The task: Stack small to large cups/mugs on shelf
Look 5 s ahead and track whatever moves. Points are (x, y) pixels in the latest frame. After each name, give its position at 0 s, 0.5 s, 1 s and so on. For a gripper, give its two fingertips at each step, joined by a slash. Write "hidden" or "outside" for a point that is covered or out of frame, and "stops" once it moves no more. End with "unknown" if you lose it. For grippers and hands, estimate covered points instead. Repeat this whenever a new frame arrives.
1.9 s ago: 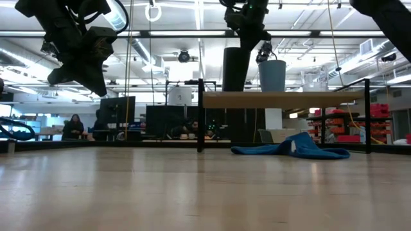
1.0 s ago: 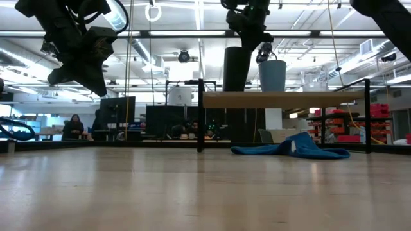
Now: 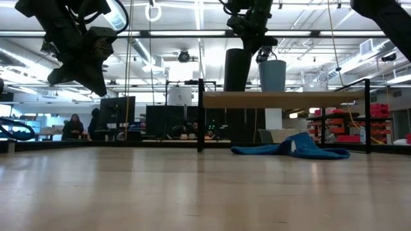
robot's right gripper: (249, 55)/(250, 55) (249, 55)/(250, 55) (248, 54)/(251, 55) (247, 50)/(251, 52) (256, 25)/(260, 28) outside outside outside outside outside outside

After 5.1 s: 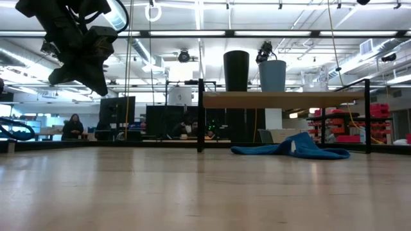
robot's left gripper: (105, 95)/(107, 94) (106, 95)/(107, 94) (106, 95)/(107, 94) (108, 96)/(108, 95) (126, 84)/(125, 84) outside outside outside (101, 14)/(102, 12) (111, 43)/(111, 41) (113, 68)/(114, 67)
robot's right gripper: outside outside outside outside outside outside outside outside outside outside outside/(345, 3)

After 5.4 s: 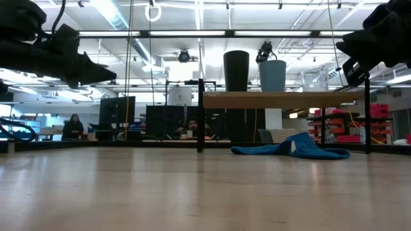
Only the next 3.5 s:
robot's left gripper: (115, 79)/(115, 78) (116, 89)/(116, 88) (117, 85)/(117, 85) stops

